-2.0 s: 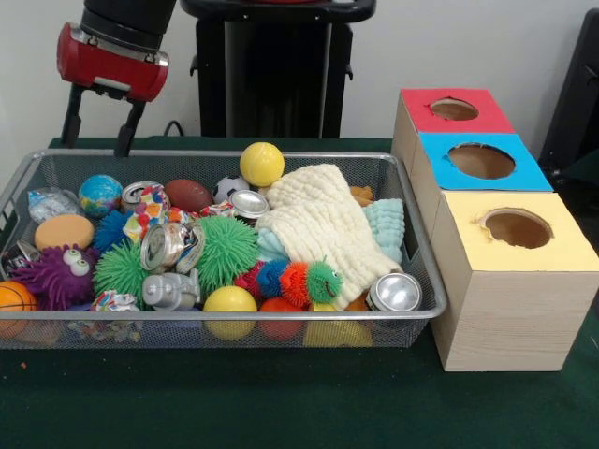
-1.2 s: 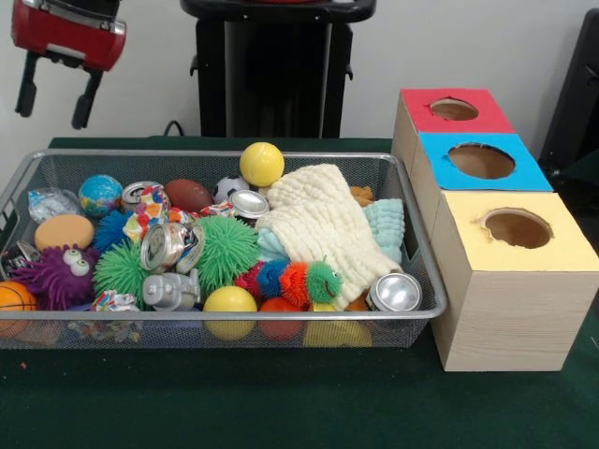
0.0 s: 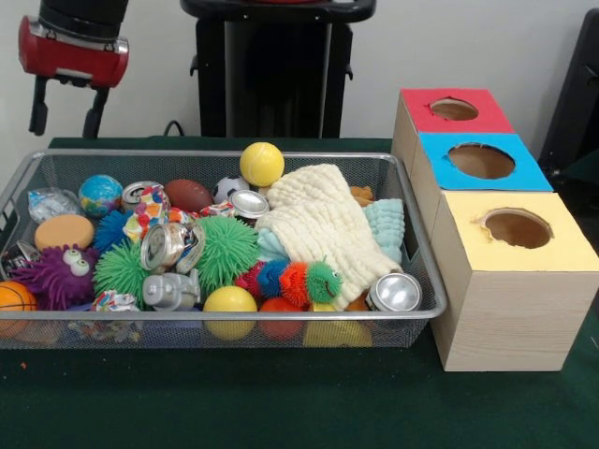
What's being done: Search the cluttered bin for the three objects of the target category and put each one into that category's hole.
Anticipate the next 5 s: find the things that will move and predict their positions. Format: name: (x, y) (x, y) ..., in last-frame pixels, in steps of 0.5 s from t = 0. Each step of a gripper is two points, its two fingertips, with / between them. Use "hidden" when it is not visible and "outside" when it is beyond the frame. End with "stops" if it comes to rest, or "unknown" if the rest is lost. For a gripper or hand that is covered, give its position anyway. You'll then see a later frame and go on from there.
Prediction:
gripper: (81, 140)/(43, 136) (78, 128)/(44, 128) (56, 122)/(21, 123) (30, 150)/outside (34, 175)/outside (51, 187)/(17, 193) (48, 184)/(17, 192) (54, 189)/(25, 199) (68, 201)/(41, 213) stops

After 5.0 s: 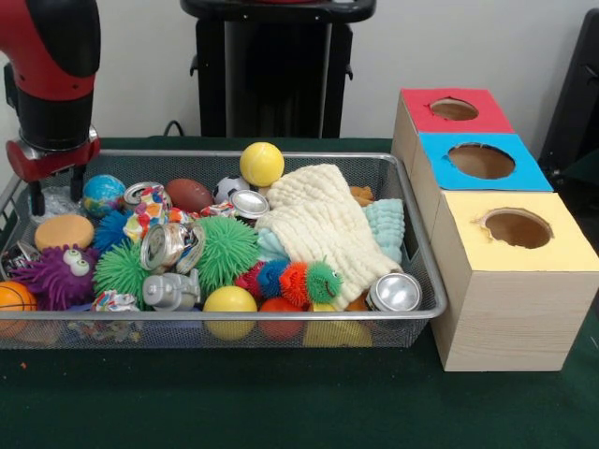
gripper: (69, 205)/(42, 216) (53, 192)/(24, 202) outside (10, 182)/outside (29, 196)/outside (29, 196)/outside (25, 193)/outside (16, 162)/outside (25, 162)/outside (50, 178)/(18, 187) (50, 194)/(19, 204)

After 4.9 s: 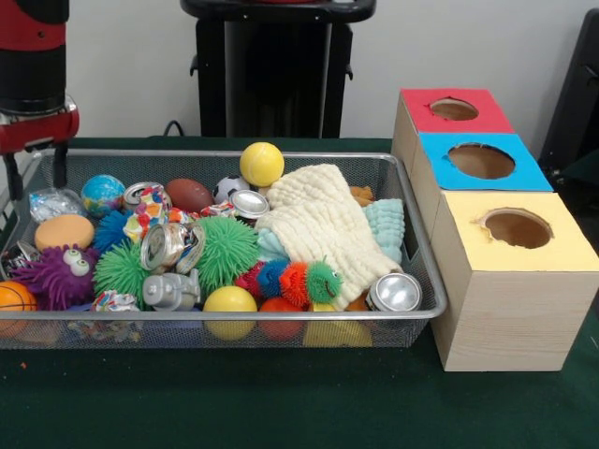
gripper: (52, 191)/(21, 200) (38, 203)/(7, 213) (37, 217)/(5, 227) (49, 229)/(18, 240) (50, 217)/(19, 228) (50, 195)/(20, 207) (53, 193)/(24, 205) (55, 198)/(27, 210) (55, 197)/(26, 209) (55, 197)/(26, 209) (54, 208)/(25, 219)

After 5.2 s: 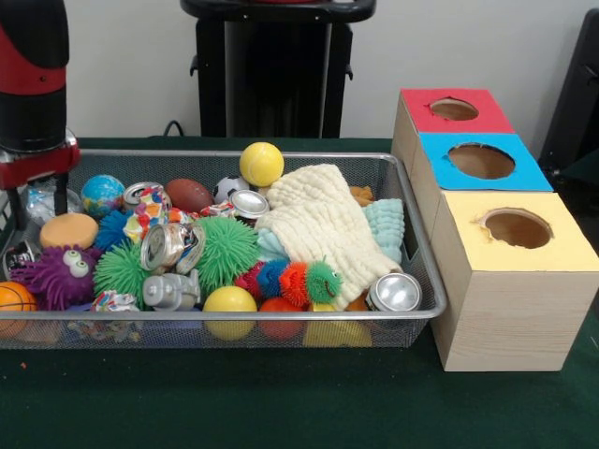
gripper: (54, 220)/(24, 230) (58, 236)/(28, 247) (58, 241)/(29, 253) (55, 240)/(27, 252) (53, 233)/(24, 246) (48, 228)/(18, 240) (48, 227)/(18, 239) (49, 226)/(19, 238) (46, 222)/(15, 234) stops

